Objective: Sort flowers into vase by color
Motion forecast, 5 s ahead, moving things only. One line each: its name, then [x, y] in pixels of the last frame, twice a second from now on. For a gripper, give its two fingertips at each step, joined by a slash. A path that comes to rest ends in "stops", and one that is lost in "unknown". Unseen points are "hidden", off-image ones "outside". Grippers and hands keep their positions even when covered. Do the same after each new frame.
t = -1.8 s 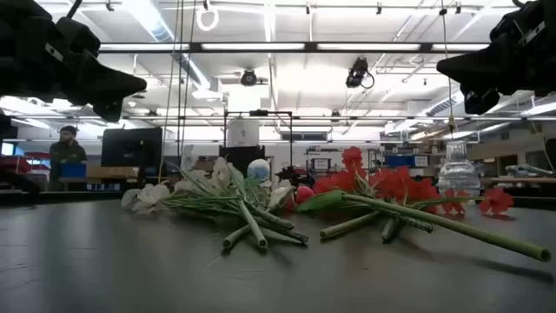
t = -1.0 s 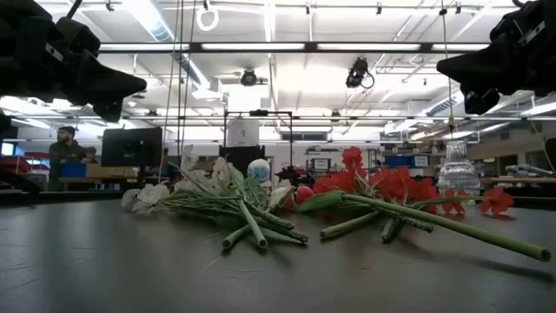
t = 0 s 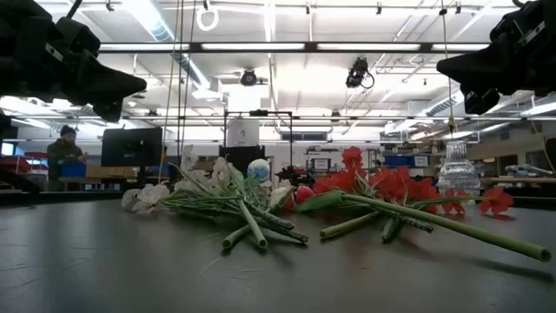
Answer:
red tulip: [391, 212] [391, 212] [391, 212] [391, 212] [391, 212] [391, 212] [391, 212] [378, 214] [361, 217] [363, 219] [365, 214]
left gripper: [146, 82]/[146, 86] [146, 82]/[146, 86] [152, 76]/[152, 81] [152, 68]/[152, 72] [151, 60]/[151, 63] [150, 54]/[150, 58] [150, 73]/[151, 83] [150, 79]/[152, 90] [150, 79]/[152, 90] [152, 82]/[153, 93] [153, 86]/[154, 97]
right gripper: [437, 64]/[437, 69] [437, 64]/[437, 69] [437, 63]/[437, 67] [407, 54]/[408, 58] [378, 46]/[379, 50] [326, 81]/[330, 84] [326, 149]/[344, 160] [326, 168]/[349, 181] [324, 175]/[349, 188] [323, 201]/[351, 206] [317, 210]/[328, 210]

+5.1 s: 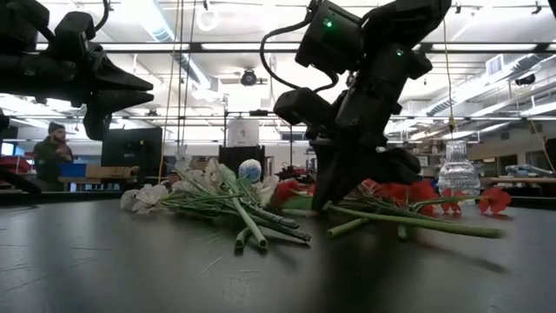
red tulip: [365, 213] [316, 141] [300, 85] [336, 59] [372, 45] [406, 47] [440, 50] [445, 66] [448, 90] [450, 111] [451, 111]
left gripper: [153, 87]/[154, 97] [153, 87]/[154, 97] [153, 87]/[154, 97] [153, 87]/[154, 98] [161, 79]/[161, 91] [178, 58]/[177, 69] [196, 36]/[194, 48] [227, 23]/[224, 34] [230, 27]/[227, 37] stops
right gripper: [315, 210]/[322, 210] [299, 131]/[305, 134] [284, 73]/[288, 78] [326, 50]/[331, 54] [365, 36]/[371, 40] [399, 38]/[404, 41] [433, 39]/[438, 42] [440, 54]/[446, 55] [444, 81]/[450, 81] [445, 109]/[452, 110] [444, 101]/[455, 103]

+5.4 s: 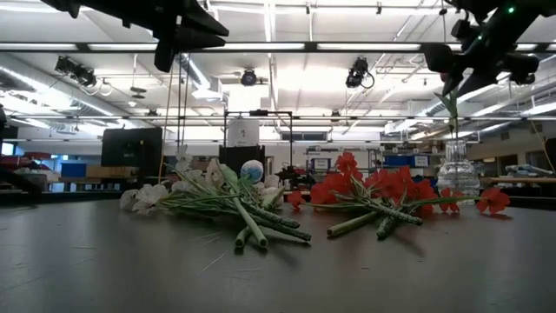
red blossom sprig: [418, 200] [418, 200] [418, 200] [418, 200] [418, 200] [412, 199] [406, 199] [403, 196] [357, 127] [341, 58] [392, 25]
red tulip: [381, 210] [381, 210] [381, 210] [381, 210] [381, 210] [383, 210] [385, 210] [409, 212] [411, 210] [400, 207] [400, 207]
left gripper: [228, 33]/[225, 43] [228, 36]/[224, 46] [226, 41]/[222, 51] [220, 52]/[216, 62] [214, 63]/[210, 74] [205, 71]/[202, 82] [197, 79]/[193, 90] [190, 86]/[186, 98] [189, 88]/[185, 99] [188, 90]/[184, 102] [193, 91]/[187, 103]
right gripper: [443, 95]/[457, 97] [423, 87]/[435, 94] [406, 89]/[418, 100] [406, 133]/[426, 145] [406, 176]/[433, 190] [402, 188]/[426, 198] [398, 201]/[419, 206] [404, 204]/[416, 205] [355, 125]/[362, 126] [333, 54]/[340, 55] [387, 28]/[393, 29]

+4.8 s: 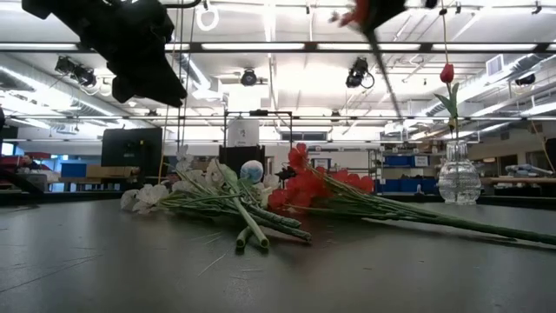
red blossom sprig: [369, 30] [427, 17] [444, 37] [445, 47] [444, 74] [443, 97] stops
left gripper: [187, 94]/[182, 106] [202, 87]/[195, 98] [206, 83]/[199, 95] [206, 84]/[199, 95] [206, 84]/[198, 95] [206, 84]/[198, 95] [204, 86]/[196, 96] stops
right gripper: [363, 31]/[369, 32] [422, 23]/[428, 23] [440, 38]/[446, 39] [442, 48]/[448, 49] [441, 74]/[448, 75] [437, 103]/[445, 104] [436, 83]/[449, 83] [424, 54]/[439, 58] [393, 25]/[404, 37] [356, 57]/[369, 71] [355, 120]/[371, 133]

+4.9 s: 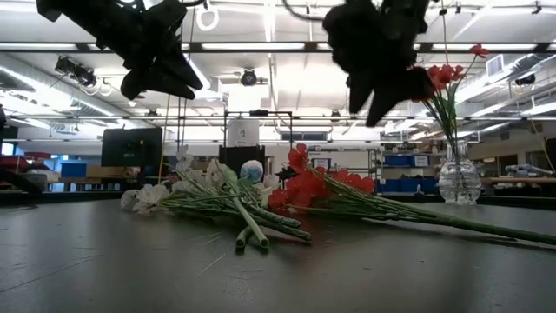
red tulip: [400, 207] [401, 204] [403, 202] [404, 147] [422, 88] [451, 71] [463, 62] [458, 66] [452, 94] [447, 109] [447, 109]
left gripper: [202, 87]/[195, 97] [199, 91]/[192, 101] [196, 95]/[189, 104] [194, 98]/[186, 106] [193, 99]/[185, 107] [193, 99]/[186, 107] stops
right gripper: [353, 113]/[369, 126] [364, 150]/[376, 158] [374, 186]/[382, 191] [387, 148]/[393, 150] [412, 90]/[418, 91] [445, 71]/[450, 74] [459, 55]/[465, 56] [453, 63]/[460, 64] [440, 74]/[451, 77] [419, 41]/[431, 45] [373, 36]/[382, 45]

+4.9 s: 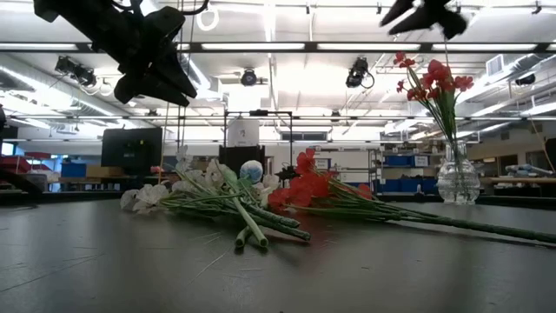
red blossom sprig: [354, 201] [354, 201] [354, 201] [352, 201] [360, 143] [392, 76] [445, 37] [470, 31] [465, 45] [451, 61] [443, 71]
right gripper: [381, 25]/[389, 34] [341, 78]/[353, 90] [341, 152]/[360, 171] [338, 200]/[357, 201] [348, 150]/[361, 150] [385, 79]/[391, 82] [442, 35]/[448, 38] [468, 38]/[475, 39] [464, 54]/[470, 54] [450, 66]/[456, 66] [442, 72]/[448, 73]

